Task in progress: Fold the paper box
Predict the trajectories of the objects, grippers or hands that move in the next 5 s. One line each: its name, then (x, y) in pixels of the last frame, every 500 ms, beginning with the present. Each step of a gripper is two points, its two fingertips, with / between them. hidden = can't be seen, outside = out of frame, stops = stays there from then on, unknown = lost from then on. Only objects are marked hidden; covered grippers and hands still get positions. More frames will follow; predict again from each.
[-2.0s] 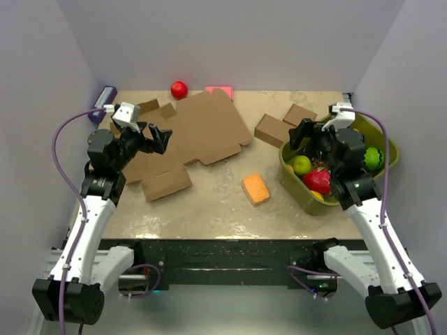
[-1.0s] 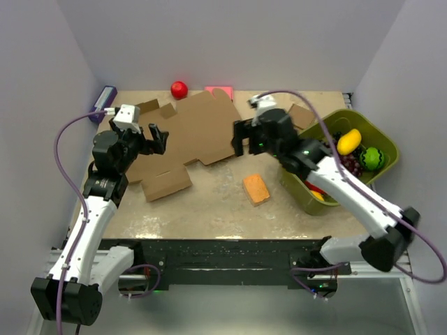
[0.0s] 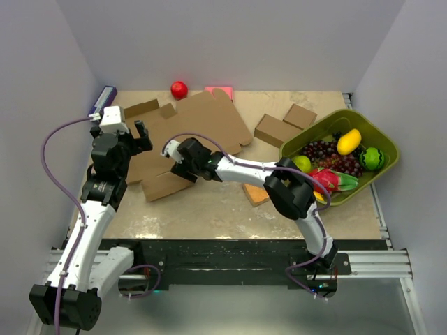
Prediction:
large brown cardboard box blank: (183, 140) (183, 140) (181, 136) (189, 124) (196, 114) (203, 124) (205, 124) (205, 124) (202, 127) stops
small closed cardboard box: (274, 131) (274, 131) (274, 131) (274, 131) (276, 130) (282, 130) (284, 129) stops
robot's left gripper: (119, 133)/(146, 129) (118, 133)/(145, 129) (118, 133)/(145, 129) (111, 127)/(139, 122) (91, 93)/(119, 85) (118, 109)/(135, 99) (119, 114)/(134, 102) (129, 114)/(140, 102) (133, 110)/(143, 99) (142, 117)/(151, 109) (150, 116)/(152, 115)
robot's right gripper: (190, 171)/(198, 153) (191, 167)/(194, 152) (187, 163)/(188, 160) (187, 150)/(187, 150) (196, 135)/(196, 135) (204, 154)/(204, 154) (204, 155)/(204, 155) (203, 155)/(203, 155) (203, 160)/(203, 160) (202, 164)/(202, 164) (205, 165)/(205, 165)

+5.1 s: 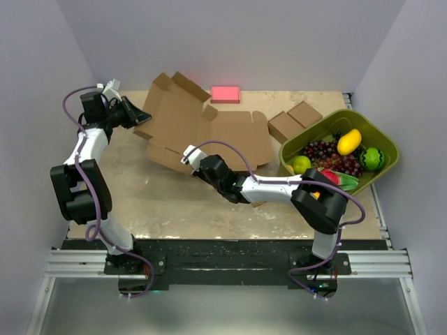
large brown cardboard box blank: (200, 128) (190, 122) (178, 95) (162, 82) (155, 72) (155, 70) (173, 73) (191, 77) (199, 103) (198, 114) (198, 115)
orange sponge: (256, 189) (247, 230) (247, 232) (247, 232) (246, 234) hidden hidden (226, 176) stops
robot's left gripper: (151, 116)/(151, 116) (144, 103)/(144, 103) (129, 86)/(129, 86) (120, 76)/(120, 76) (115, 68)/(115, 68) (115, 65)/(115, 65) (118, 65)/(118, 65) (130, 53)/(130, 53) (141, 82)/(141, 82) (145, 96)/(145, 96) (148, 99)/(148, 99)
robot's right gripper: (205, 165)/(205, 165) (191, 163)/(206, 147) (202, 174)/(219, 159) (229, 230)/(243, 220) (230, 260)/(245, 249) (226, 236)/(244, 228) (217, 191)/(234, 186) (223, 152)/(245, 143) (260, 116)/(289, 99) (250, 95)/(283, 72) (222, 59)/(253, 35)

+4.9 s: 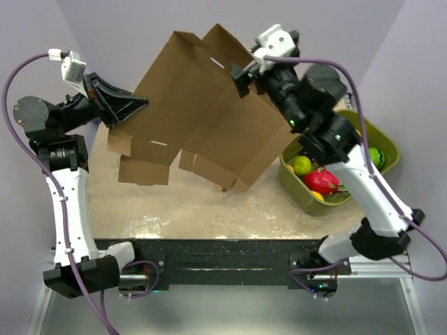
large brown cardboard box blank: (199, 116) (195, 112) (181, 88) (176, 116) (178, 111) (205, 132) (201, 151) (194, 164) (191, 167) (185, 170) (177, 173)
robot's left gripper: (147, 98)/(147, 98) (146, 92)/(146, 92) (139, 70)/(139, 70) (131, 54)/(141, 71) (101, 50)/(132, 72) (109, 88)/(136, 95) (131, 119)/(150, 122) (135, 128)/(155, 128) (132, 110)/(152, 112) (138, 110)/(153, 112) (142, 110)/(148, 111)
robot's right gripper: (232, 62)/(266, 39) (231, 55)/(239, 48) (233, 53)/(234, 52) (234, 89)/(235, 88) (234, 91)/(234, 91) (245, 113)/(245, 112) (249, 136)/(249, 136) (247, 151)/(248, 151) (244, 153)/(244, 153) (242, 155)/(242, 155) (233, 161)/(233, 161)

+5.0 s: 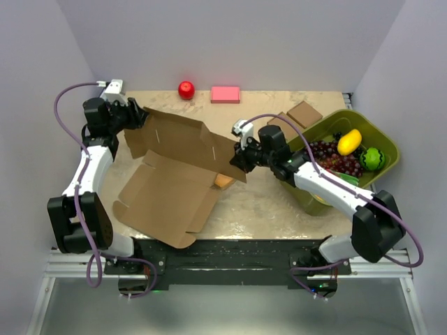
large brown cardboard box blank: (177, 174) (175, 173) (193, 175) (193, 175) (190, 175) (184, 175) (181, 175) (182, 177) (182, 179) (183, 180) (186, 178)
orange sponge: (224, 175) (224, 176) (233, 171) (233, 171) (234, 172) (235, 173) hidden (240, 173) (242, 173) stops
robot's left gripper: (139, 111)/(148, 112) (122, 110)/(140, 110) (126, 116)/(147, 117) (139, 127)/(154, 129) (146, 130)/(146, 130) (135, 131)/(135, 131) (128, 129)/(128, 129) (137, 130)/(137, 130) (139, 130)/(139, 130) stops
robot's right gripper: (230, 162)/(231, 162) (229, 156)/(229, 156) (245, 150)/(245, 150) (245, 150)/(245, 150) (238, 151)/(240, 150) (231, 146)/(253, 136) (174, 172)/(194, 158) (148, 187)/(166, 174) (136, 181)/(156, 172) (130, 178)/(151, 168) (138, 176)/(157, 168)

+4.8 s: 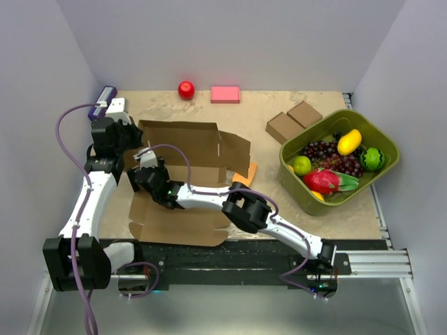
large brown cardboard box blank: (183, 181) (191, 171) (197, 154) (200, 150) (204, 149) (209, 155) (215, 158) (220, 161) stops
robot's left gripper: (142, 131)/(142, 131) (142, 131)/(142, 131) (142, 131)/(142, 131) (143, 131)/(143, 131) (147, 131)/(147, 131) (154, 133)/(154, 133) (161, 134)/(161, 134) (170, 135)/(170, 135) (174, 137)/(174, 137) (179, 138)/(187, 143) (177, 136)/(196, 149)
robot's right gripper: (134, 177)/(155, 169) (148, 174)/(164, 168) (161, 168)/(176, 165) (173, 159)/(187, 157) (176, 158)/(196, 157) (186, 139)/(207, 143) (192, 118)/(205, 128) (206, 108)/(217, 121) (208, 113)/(218, 124) (212, 119)/(217, 126) (215, 123)/(218, 128)

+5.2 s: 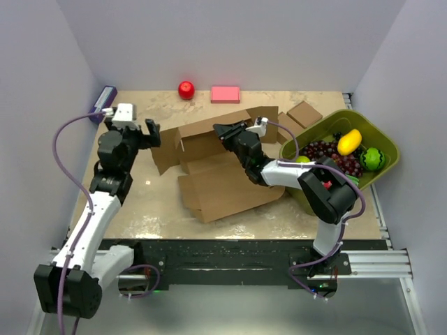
robot's left gripper: (133, 123)/(159, 125) (123, 147)/(145, 142) (150, 148)/(169, 148) (157, 146)/(176, 148) (141, 143)/(159, 143) (182, 176)/(191, 177) (189, 192)/(194, 192) (188, 198)/(192, 198) (188, 201)/(194, 201) (171, 160)/(191, 162) (154, 162)/(174, 165)

